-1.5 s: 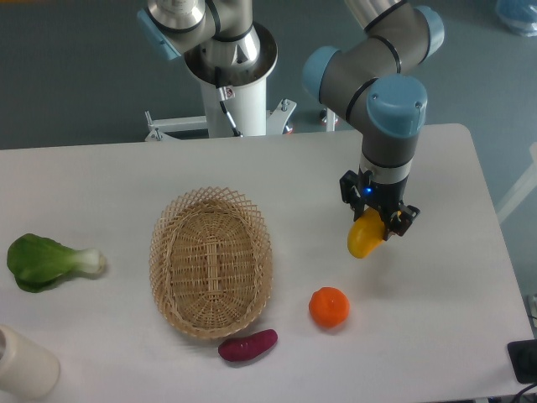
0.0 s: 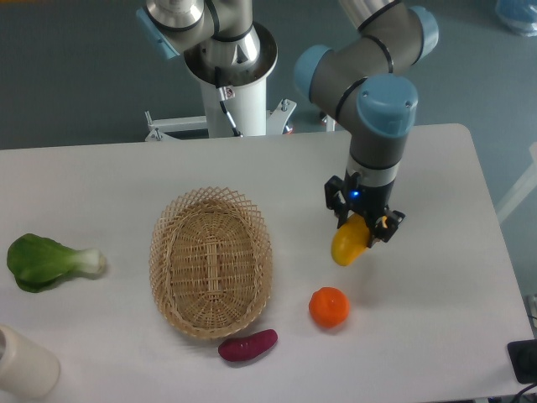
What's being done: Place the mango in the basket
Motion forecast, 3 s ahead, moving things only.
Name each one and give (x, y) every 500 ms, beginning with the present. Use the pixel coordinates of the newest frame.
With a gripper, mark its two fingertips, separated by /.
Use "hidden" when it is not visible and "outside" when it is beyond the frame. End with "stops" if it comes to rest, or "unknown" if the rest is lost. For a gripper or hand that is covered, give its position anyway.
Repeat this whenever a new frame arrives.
yellow mango: (354, 236) (304, 250) (253, 260) (215, 248) (203, 265) stops
gripper: (368, 240)/(352, 230) (327, 257)/(311, 247) (263, 265)/(248, 255) (222, 255)/(205, 239) (225, 257)/(195, 228) (288, 263)/(252, 236) (372, 250)/(332, 224)

